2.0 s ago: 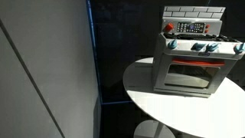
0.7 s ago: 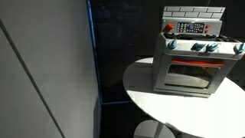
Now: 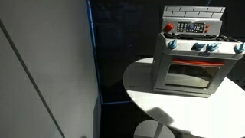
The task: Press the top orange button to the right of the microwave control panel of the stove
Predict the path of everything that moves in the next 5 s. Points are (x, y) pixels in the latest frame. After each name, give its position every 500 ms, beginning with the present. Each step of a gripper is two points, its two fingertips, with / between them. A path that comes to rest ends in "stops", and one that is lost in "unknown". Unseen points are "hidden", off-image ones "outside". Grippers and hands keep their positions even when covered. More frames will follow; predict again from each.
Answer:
robot gripper: outside outside outside outside outside (236, 15)/(243, 18) (224, 19)/(243, 21) (218, 20)/(239, 23) (213, 22)/(234, 24) (211, 23)/(232, 25) (211, 24)/(232, 27)

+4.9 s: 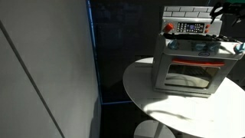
robot gripper: (211, 24)/(232, 26) (211, 25)/(232, 28) (210, 26)/(231, 27) (208, 26)/(229, 28) (208, 26)/(229, 28) (208, 27)/(228, 29) stops

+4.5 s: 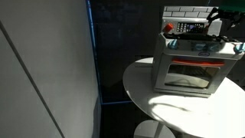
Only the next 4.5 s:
robot gripper: (207, 28)/(227, 30) (207, 27)/(227, 30) (206, 27)/(227, 29) (206, 26)/(226, 29) (207, 27)/(227, 29) (211, 26)/(231, 28) (218, 22)/(237, 25) (225, 19)/(242, 22) outside outside

